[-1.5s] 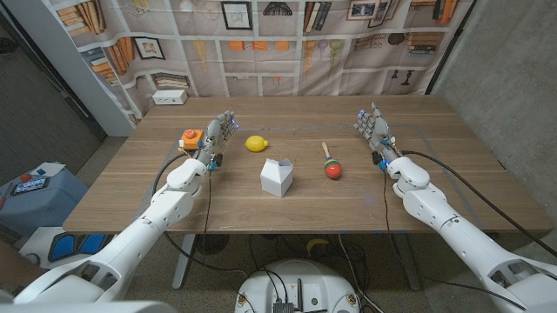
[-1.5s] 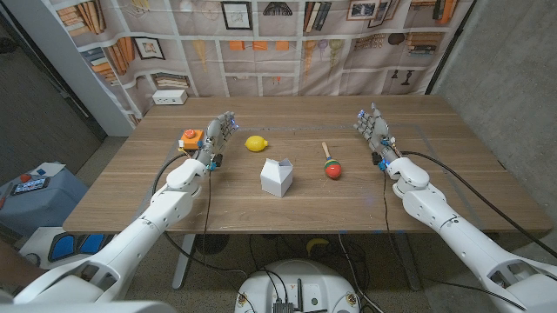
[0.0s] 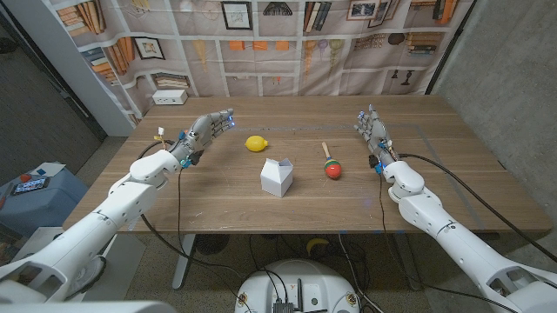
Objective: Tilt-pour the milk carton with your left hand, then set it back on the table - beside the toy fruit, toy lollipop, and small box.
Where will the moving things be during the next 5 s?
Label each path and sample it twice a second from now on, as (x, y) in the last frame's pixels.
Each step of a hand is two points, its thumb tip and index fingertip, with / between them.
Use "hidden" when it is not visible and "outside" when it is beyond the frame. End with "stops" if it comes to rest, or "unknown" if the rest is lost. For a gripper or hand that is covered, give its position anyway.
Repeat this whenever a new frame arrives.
left robot hand: (231, 110)/(232, 113) (237, 114)/(237, 116) (243, 117)/(242, 120) (247, 124)/(248, 124) (244, 143)/(254, 130) (243, 154)/(259, 135) (244, 160)/(262, 137) (246, 166)/(265, 139) (249, 171)/(269, 143) (252, 176)/(273, 147) (256, 180)/(277, 151)
right robot hand: (371, 105)/(361, 112) (370, 107)/(361, 114) (370, 109)/(361, 115) (369, 111)/(361, 117) (368, 112)/(360, 118) (367, 113)/(359, 120) stops

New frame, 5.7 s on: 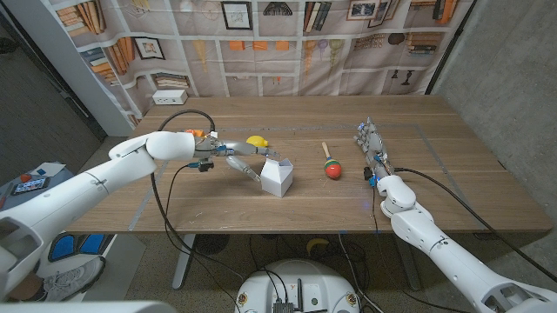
white milk carton: (277, 177) (277, 177) (277, 177) (277, 177) (278, 177) (276, 176) (273, 174) (271, 169) (268, 163) (265, 159) (262, 154)
left robot hand: (260, 181)/(279, 155) (262, 182)/(282, 161) (262, 183)/(282, 163) (262, 182)/(281, 162) (263, 180)/(280, 161) (261, 178)/(278, 160) (258, 175)/(274, 157) (255, 171)/(271, 153) (253, 166)/(269, 147) (250, 161)/(265, 143) (247, 154)/(261, 138)

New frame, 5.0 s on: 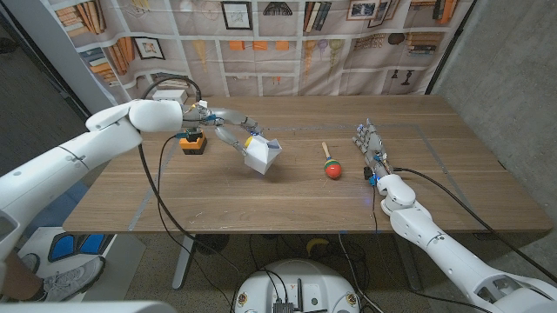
white milk carton: (262, 154) (259, 149) (257, 144) (254, 142) (252, 141) (252, 139) (249, 138) stops
left robot hand: (246, 154)/(261, 137) (244, 149)/(260, 133) (241, 143)/(259, 129) (239, 140)/(259, 127) (238, 137)/(259, 125) (239, 134)/(260, 123) stops
right robot hand: (367, 119)/(360, 125) (367, 118)/(360, 125) (367, 117)/(359, 124) (368, 117)/(359, 123) (370, 118)/(361, 124) (372, 120)/(363, 125) (375, 121)/(366, 126) (377, 122)/(367, 126) stops

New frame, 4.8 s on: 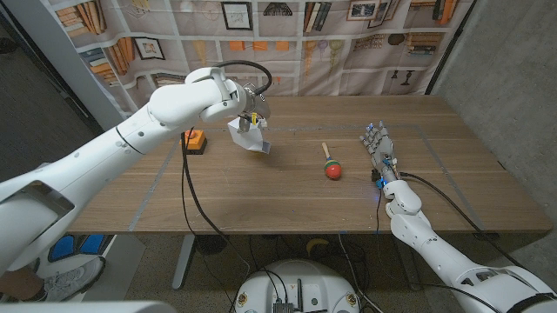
white milk carton: (247, 135) (247, 134) (249, 134) (251, 136) (252, 136) (255, 136) (258, 137) (261, 138) (264, 140) (266, 143) (271, 144)
left robot hand: (240, 131)/(259, 123) (240, 131)/(259, 123) (241, 131)/(260, 124) (243, 132)/(262, 124) (245, 134)/(263, 124) (246, 136)/(263, 124) (248, 137)/(263, 124) (250, 139)/(263, 125) (253, 143)/(262, 127) (256, 148)/(262, 128) (261, 151)/(264, 131)

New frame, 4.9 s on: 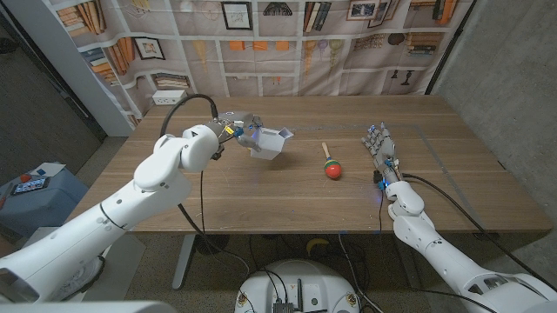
white milk carton: (270, 143) (277, 146) (281, 151) (279, 155) (278, 157) stops
left robot hand: (259, 150)/(263, 130) (268, 154)/(266, 133) (270, 156)/(269, 138) (270, 162)/(267, 143) (270, 165)/(265, 146) (270, 165)/(265, 147) (271, 167)/(264, 147) (272, 167)/(262, 146) (272, 166)/(259, 142) (269, 160)/(254, 137) (265, 148)/(250, 129)

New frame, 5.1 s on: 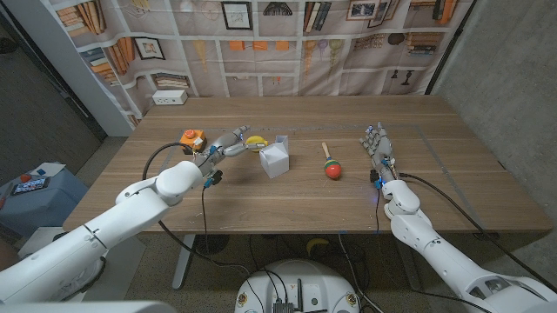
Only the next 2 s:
left robot hand: (265, 145)/(249, 127) (257, 136)/(242, 121) (250, 127)/(237, 117) (243, 120)/(232, 114) (231, 116)/(225, 115)
right robot hand: (379, 123)/(370, 127) (375, 121)/(366, 126) (375, 113)/(366, 118) (379, 109)/(369, 115) (381, 108)/(372, 115)

